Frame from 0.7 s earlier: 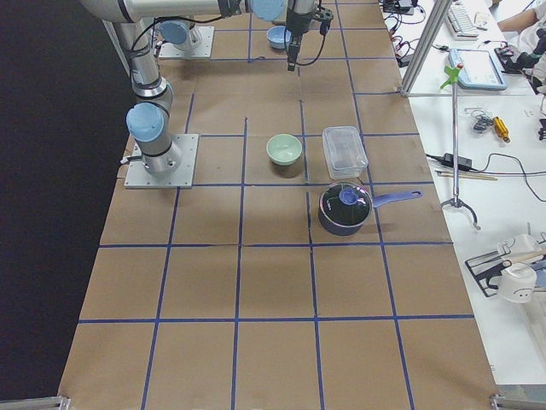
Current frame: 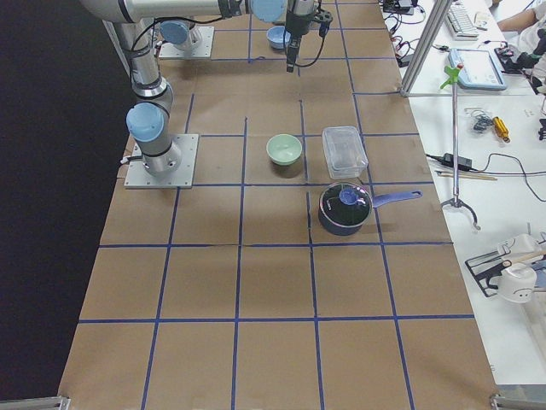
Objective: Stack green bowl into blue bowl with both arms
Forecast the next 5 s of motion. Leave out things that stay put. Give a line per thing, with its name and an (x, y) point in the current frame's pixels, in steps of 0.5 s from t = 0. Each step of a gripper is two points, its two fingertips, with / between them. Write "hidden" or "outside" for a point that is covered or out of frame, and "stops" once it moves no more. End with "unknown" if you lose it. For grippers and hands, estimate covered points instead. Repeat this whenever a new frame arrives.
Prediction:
green bowl: (284, 149) (284, 149) (284, 149) (284, 149) (284, 149) (284, 149) (284, 149) (288, 146) (293, 136) (300, 108) (300, 100)
blue bowl: (281, 38) (281, 38) (281, 38) (281, 38) (281, 38) (281, 38) (281, 38) (292, 41) (299, 43) hidden hidden
left gripper: outside outside outside (283, 15)/(283, 12) (282, 30)/(282, 26) (281, 46)/(281, 41) (281, 47)/(281, 43) (290, 50)/(290, 46) (296, 56)/(296, 53) (296, 70)/(296, 67) (296, 75)/(296, 72)
right gripper: (289, 72)/(290, 67) (290, 97)/(291, 91) (291, 122)/(291, 116) (292, 147)/(292, 140) (289, 157)/(289, 151) (286, 165)/(286, 158) (285, 165)/(285, 159) (290, 160)/(290, 156) (295, 149)/(295, 145) (302, 124)/(302, 120) (302, 117)/(302, 113)

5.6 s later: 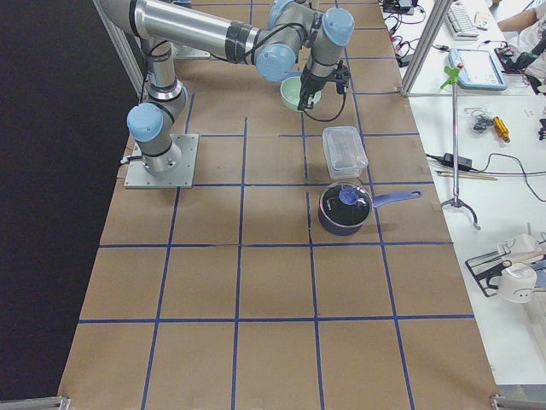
green bowl: (300, 93) (306, 81) (306, 73) (305, 65) (304, 69) (302, 74) (300, 79) (298, 81) stops
left gripper: (295, 80)/(295, 76) (297, 51)/(297, 47) outside outside outside outside outside outside outside outside outside
right gripper: (302, 110)/(302, 106) (306, 96)/(306, 92) (305, 85)/(305, 82) (303, 76)/(303, 72) (302, 79)/(302, 75) (300, 84)/(300, 81) (298, 83)/(298, 79) (295, 72)/(295, 67) (291, 65)/(291, 59) (287, 66)/(287, 61) (283, 68)/(283, 62)

